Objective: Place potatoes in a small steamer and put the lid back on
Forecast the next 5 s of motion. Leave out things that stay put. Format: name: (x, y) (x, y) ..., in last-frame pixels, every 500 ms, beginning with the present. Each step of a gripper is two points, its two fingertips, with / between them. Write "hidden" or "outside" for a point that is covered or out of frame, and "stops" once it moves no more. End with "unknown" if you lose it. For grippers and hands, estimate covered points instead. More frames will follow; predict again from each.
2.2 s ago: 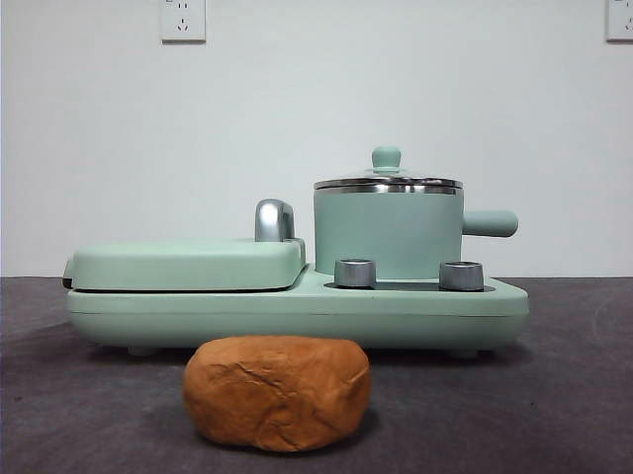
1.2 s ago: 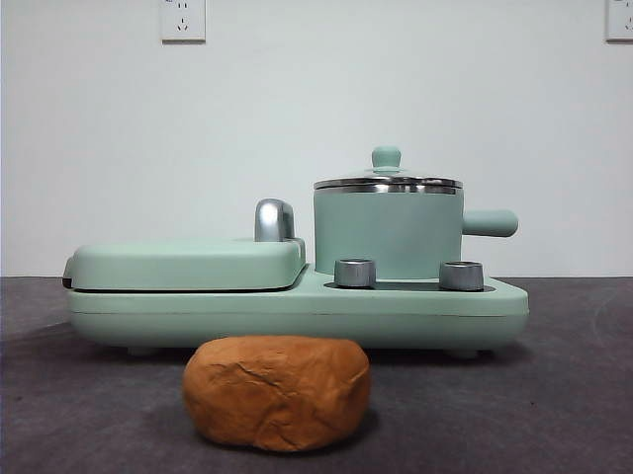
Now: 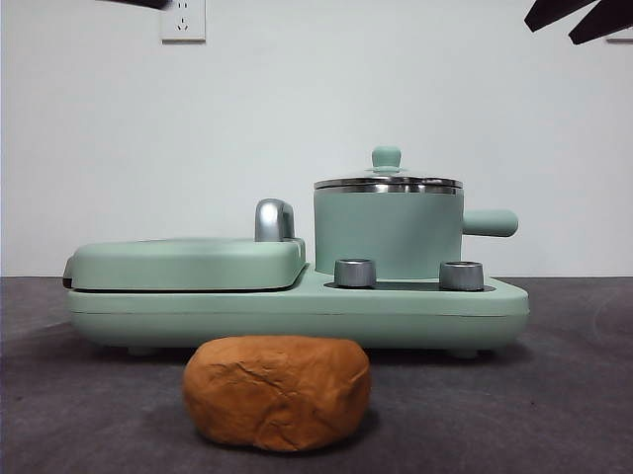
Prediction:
glass lid with green knob: (388, 174) (388, 174) (388, 174) (388, 174) (388, 174) (388, 174) (390, 174) (388, 167) (373, 121) (331, 22) hidden
left gripper: (168, 5)/(204, 0) (279, 64)/(317, 47) (353, 106)/(394, 92) (381, 132)/(422, 120) (378, 158)/(421, 149) (379, 166)/(420, 162) (398, 166)/(409, 163) (396, 158)/(408, 156) (383, 106)/(394, 103) outside outside
right gripper: (528, 27)/(573, 40) (528, 27)/(573, 40) (528, 27)/(573, 40) (528, 25)/(572, 39) (526, 23)/(571, 36) (526, 22)/(571, 36) (526, 22)/(571, 36) (526, 22)/(571, 36) (526, 22)/(571, 36) (525, 22)/(570, 36) (505, 15)/(546, 35)

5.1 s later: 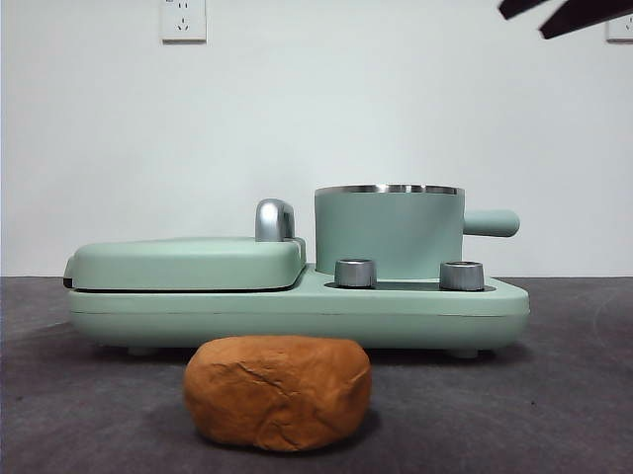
brown potato: (277, 392) (277, 392) (277, 392) (277, 392) (291, 345) (359, 174) (417, 67) (399, 146) hidden hidden hidden
right gripper: (502, 14)/(543, 35) (463, 2)/(488, 38) (383, 125)/(406, 154) (295, 332)/(318, 322) (287, 357)/(314, 342) (356, 180)/(391, 177) (405, 67)/(448, 70) (388, 151)/(427, 147) (381, 202)/(418, 197) outside outside

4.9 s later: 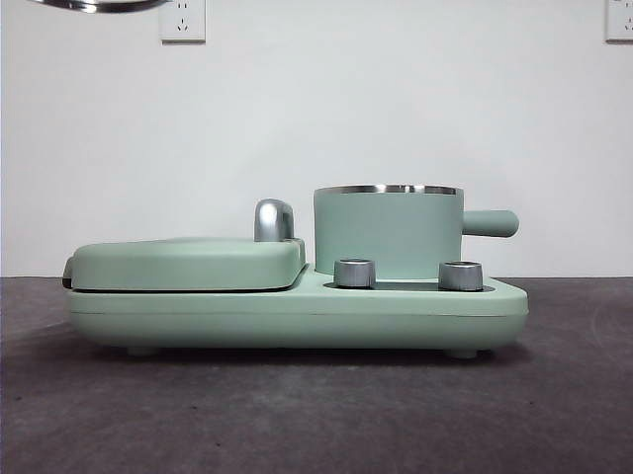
glass lid with green knob: (99, 0) (128, 1) (201, 23) (304, 123) (373, 158) (386, 166) (386, 170) (388, 173) stops
left gripper: outside outside outside (314, 105)/(325, 100) (380, 144)/(391, 139) (395, 154)/(407, 149) (395, 161)/(406, 157) (397, 164)/(409, 160) (397, 166)/(412, 162) (372, 106)/(406, 89) (227, 48)/(267, 34)

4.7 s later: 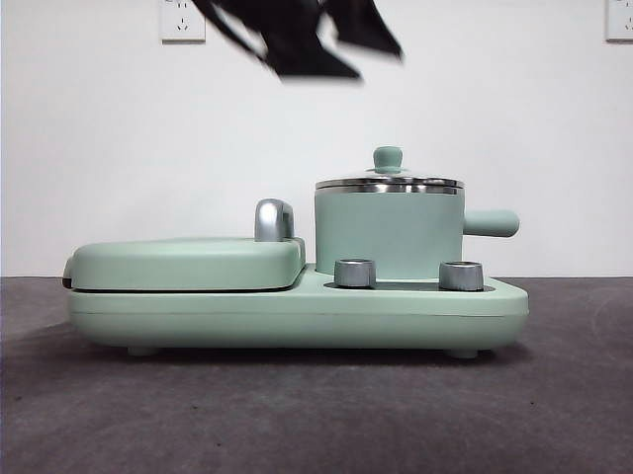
left gripper: (361, 78)/(403, 55) (167, 35)/(207, 24) (14, 0)/(51, 0) outside outside outside outside outside outside outside outside

